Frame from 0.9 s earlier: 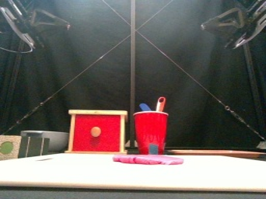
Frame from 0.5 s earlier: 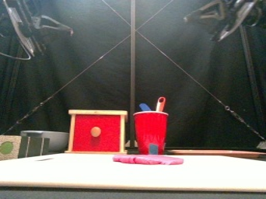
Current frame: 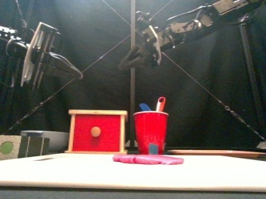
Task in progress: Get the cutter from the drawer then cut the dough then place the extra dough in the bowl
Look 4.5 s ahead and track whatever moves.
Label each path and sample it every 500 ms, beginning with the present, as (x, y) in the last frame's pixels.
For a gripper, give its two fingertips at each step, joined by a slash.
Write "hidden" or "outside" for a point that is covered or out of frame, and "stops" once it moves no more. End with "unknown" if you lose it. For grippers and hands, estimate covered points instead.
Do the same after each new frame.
red drawer with wooden knob: (97, 133) (97, 133) (97, 133) (97, 133) (97, 133) (97, 133) (96, 133) (94, 133) (91, 132) (89, 132)
robot's left gripper: (77, 76)/(77, 76) (82, 99)/(82, 99) (83, 108)/(90, 100) (77, 122)/(95, 103) (80, 136)/(99, 119) (86, 134)/(99, 122) (84, 135)/(97, 123) (81, 135)/(95, 122) (78, 133)/(93, 118) (72, 134)/(88, 119)
robot's right gripper: (120, 67)/(120, 68) (100, 103)/(100, 103) (103, 110)/(104, 111) (104, 111)/(104, 111) (104, 111)/(104, 111) (104, 111)/(105, 112) (104, 111)/(105, 111) (105, 112)/(105, 112) (106, 114)/(106, 114) (106, 114)/(106, 114)

